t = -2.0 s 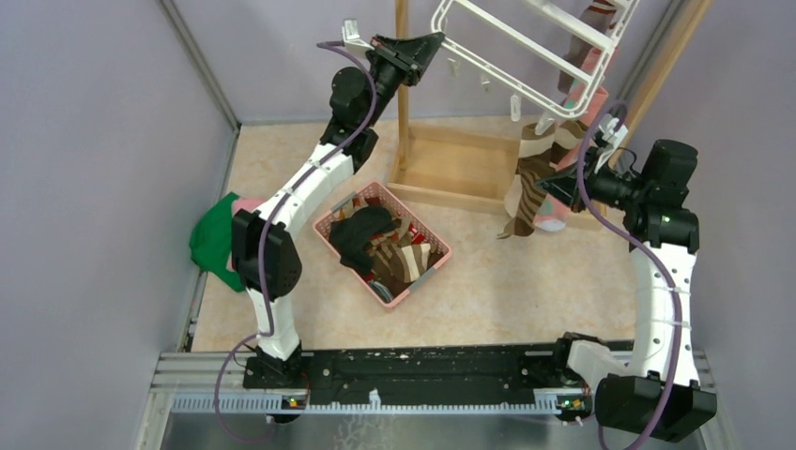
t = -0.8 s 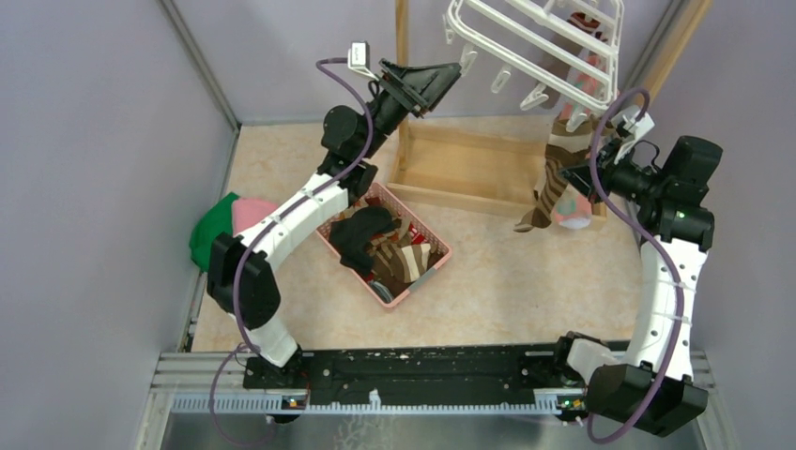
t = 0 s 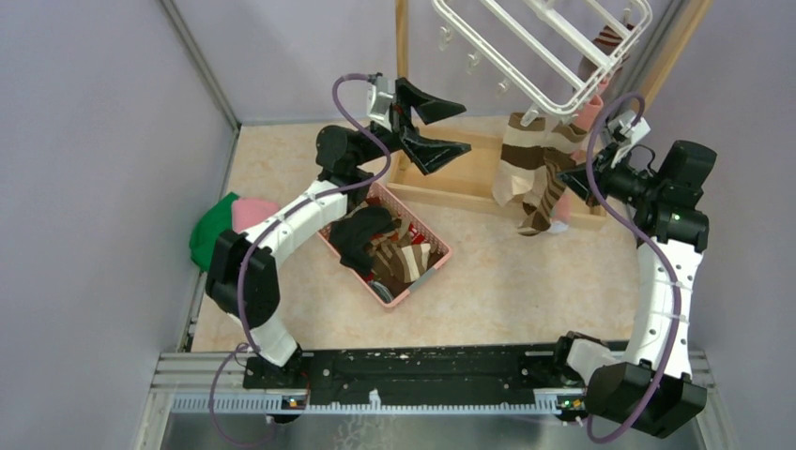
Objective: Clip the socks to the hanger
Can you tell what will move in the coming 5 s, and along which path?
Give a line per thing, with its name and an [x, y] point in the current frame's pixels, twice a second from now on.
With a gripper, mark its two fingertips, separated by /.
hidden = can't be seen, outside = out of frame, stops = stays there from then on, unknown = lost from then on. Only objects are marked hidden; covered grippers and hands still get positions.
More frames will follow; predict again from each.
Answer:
brown thin-striped sock: [545, 198] [534, 210] [514, 216] [510, 199] [514, 195] [510, 199] [503, 206] [498, 216] stops
robot's left gripper: [464, 108]/[469, 143] [473, 123]/[479, 145] [509, 169]/[513, 182] [489, 189]/[496, 200] [459, 141]/[474, 173] [459, 108]/[463, 134] [457, 134]/[460, 160] [475, 175]/[472, 204] [489, 186]/[486, 210] [492, 189]/[491, 205] [496, 190]/[493, 206]
robot's right gripper: [558, 172]/[559, 172] [547, 187]/[548, 187] [525, 201]/[526, 200] [518, 165]/[518, 165] [522, 168]/[522, 167] [516, 174]/[517, 173] [508, 189]/[508, 188] [503, 198]/[504, 197] stops

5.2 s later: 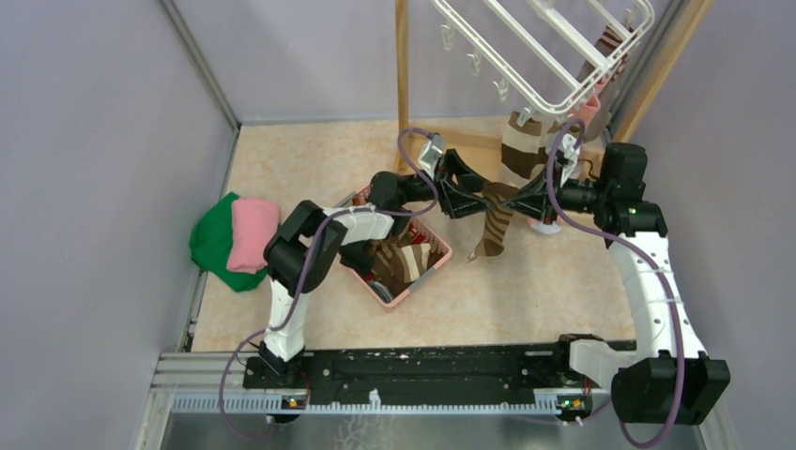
brown thin-striped sock: [495, 219] [495, 219] [487, 221] [473, 226] [451, 236] [445, 243] stops
brown and cream wide-striped sock: [526, 158] [525, 158] [525, 158] [524, 160] [522, 162] [523, 162] [523, 162] [522, 162] [529, 164] [554, 167] [563, 164]
grey-brown sock with striped cuff: [603, 71] [603, 71] [603, 71] [603, 71] [603, 71] [603, 71] hidden hidden hidden [585, 63] [577, 56]
robot's left gripper: [497, 188]/[494, 204] [498, 189]/[495, 203] [497, 197]/[497, 197] [471, 205]/[471, 205] [447, 214]/[447, 214] [445, 218]/[445, 218] stops
robot's right gripper: [501, 202]/[501, 201] [501, 202]/[501, 201] [501, 202]/[501, 201] [514, 196]/[524, 168] [536, 146]/[562, 112] [510, 85]/[530, 58] [492, 73]/[508, 53] [486, 70]/[498, 55] [496, 73]/[501, 66] [528, 76]/[533, 67] [567, 85]/[585, 65]

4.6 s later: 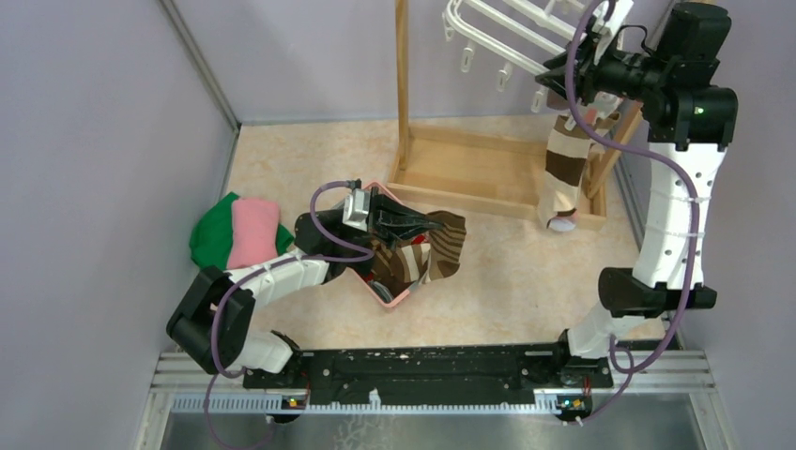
brown and cream wide-striped sock: [563, 168] [563, 163] [550, 165] [536, 168] [527, 170] [538, 168] [549, 166] [545, 168] [550, 168] [569, 162] [590, 156]
pink patterned sock: [575, 158] [576, 154] [573, 156] [571, 159] [569, 160] [573, 159] [578, 157] [580, 154] [579, 149] [580, 143] [578, 132]
grey-brown sock with striped cuff: [578, 61] [576, 54] [585, 53] [594, 53] [602, 52] [599, 49] [597, 47] [581, 49] [572, 50] [568, 43] [551, 38]
robot's left gripper: [443, 222]/[443, 222] [443, 223]/[443, 223] [443, 224]/[443, 224] [443, 224]/[443, 224] [443, 224]/[443, 224] [443, 226]/[443, 226] [444, 228]/[444, 228] [443, 228]/[443, 228] [445, 228]/[445, 228] [449, 231]/[449, 231] [457, 236]/[457, 236]
robot's right gripper: [536, 76]/[543, 65] [577, 85]/[597, 65] [539, 143]/[544, 136] [493, 136]/[500, 131] [514, 125]/[532, 120] [511, 136]/[538, 123] [517, 166]/[543, 152] [511, 142]/[540, 122] [520, 130]/[549, 114] [560, 123]/[591, 112] [579, 116]/[611, 107]

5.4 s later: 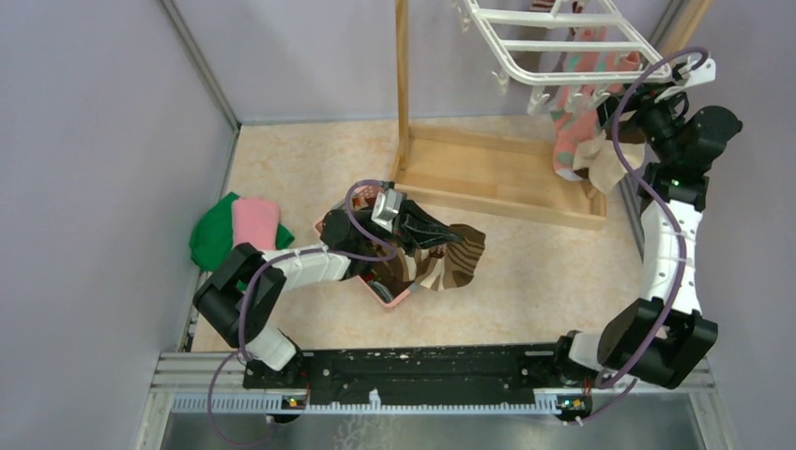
brown thin-striped sock: [458, 259] [462, 259] [466, 260] [466, 261] [469, 260] [476, 251] [489, 235] [493, 233] [493, 232] [499, 217] [489, 203]
brown and cream wide-striped sock: [611, 150] [618, 140] [621, 136] [618, 140] [612, 143] [606, 142] [597, 141] [582, 145] [566, 148] stops
grey-brown sock with striped cuff: [535, 35] [526, 40] [520, 46] [521, 51] [534, 53] [543, 54] [551, 53] [564, 53] [571, 53] stops
robot's left gripper: [463, 236]/[463, 236] [470, 237]/[470, 237] [474, 240]/[474, 240] [474, 241]/[474, 241] [476, 242]/[476, 242] [485, 226]/[485, 226] [497, 208]/[497, 208] [505, 206]/[505, 206] [507, 205]/[507, 205] [495, 189]/[495, 189] [477, 170]/[477, 170]
robot's right gripper: [595, 90]/[625, 83] [612, 82]/[642, 78] [614, 88]/[642, 81] [601, 126]/[627, 113] [587, 169]/[612, 152] [540, 222]/[556, 196] [516, 243]/[523, 210] [515, 228]/[518, 206] [513, 210]/[514, 196] [511, 211]/[512, 179] [492, 180]/[491, 151]

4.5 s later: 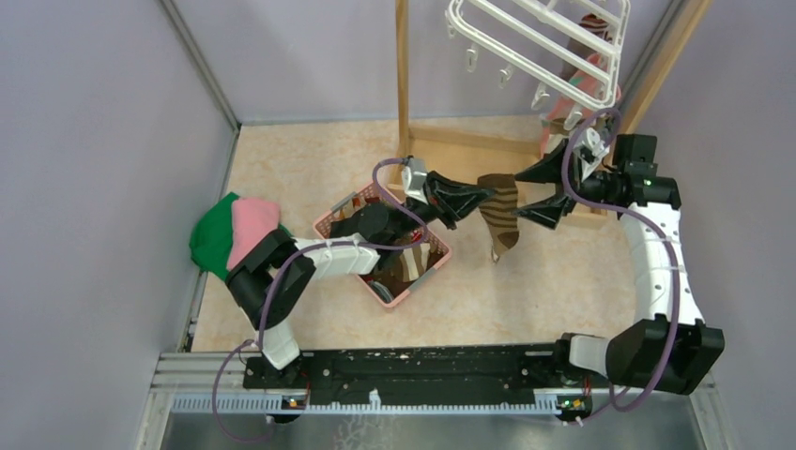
brown thin-striped sock: [500, 215] [488, 202] [480, 192] [481, 190] [485, 192] [489, 193] [529, 213] [566, 222] [576, 221] stops
brown and cream wide-striped sock: [560, 150] [562, 150] [566, 150] [573, 149] [583, 148] [593, 147] [598, 146] [601, 145] [599, 147] stops
grey-brown sock with striped cuff: [578, 55] [577, 55] [573, 55] [565, 54] [559, 53] [552, 52] [548, 52] stops
robot's left gripper: [493, 188]/[493, 188] [477, 170]/[477, 170] [470, 160]/[470, 160] [474, 159]/[474, 159] [482, 162]/[482, 162] [482, 162]/[482, 164] [470, 173]/[473, 208] [504, 144]/[505, 179] [545, 120]/[556, 149] [559, 101]/[572, 130] [568, 92]/[584, 122]
robot's right gripper: [511, 210]/[512, 178] [492, 178]/[491, 149] [491, 188]/[491, 153] [489, 178]/[490, 150] [483, 168]/[484, 153] [486, 159]/[486, 158] [522, 179]/[522, 178] [557, 189]/[557, 189] [575, 185]/[575, 184] stops

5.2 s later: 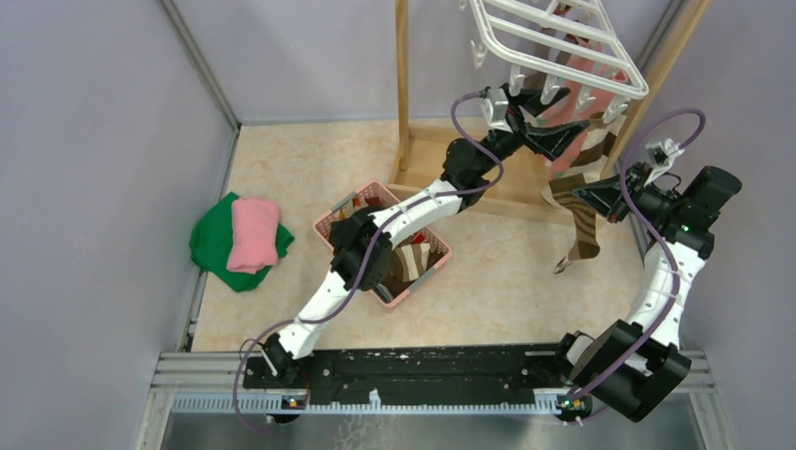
brown thin-striped sock: [578, 221] [576, 224] [576, 226] [576, 226] [576, 226] [576, 226] [576, 226] [576, 226] [576, 224] [577, 204] [583, 205]
robot's left gripper: [566, 89]/[585, 118] [564, 74]/[585, 102] [566, 82]/[587, 108] [567, 81]/[588, 107] [567, 81]/[587, 106] [566, 79]/[587, 105] [567, 81]/[585, 104] [570, 80]/[582, 97] [574, 86]/[578, 92] stops
robot's right gripper: [574, 188]/[574, 187] [572, 190]/[572, 190] [571, 193]/[571, 192] [570, 193]/[571, 193] [570, 193]/[571, 193] [570, 193]/[571, 193] [570, 193]/[571, 193] [570, 193]/[571, 193] [570, 193]/[571, 193] [570, 168]/[571, 168] [578, 166]/[578, 166]

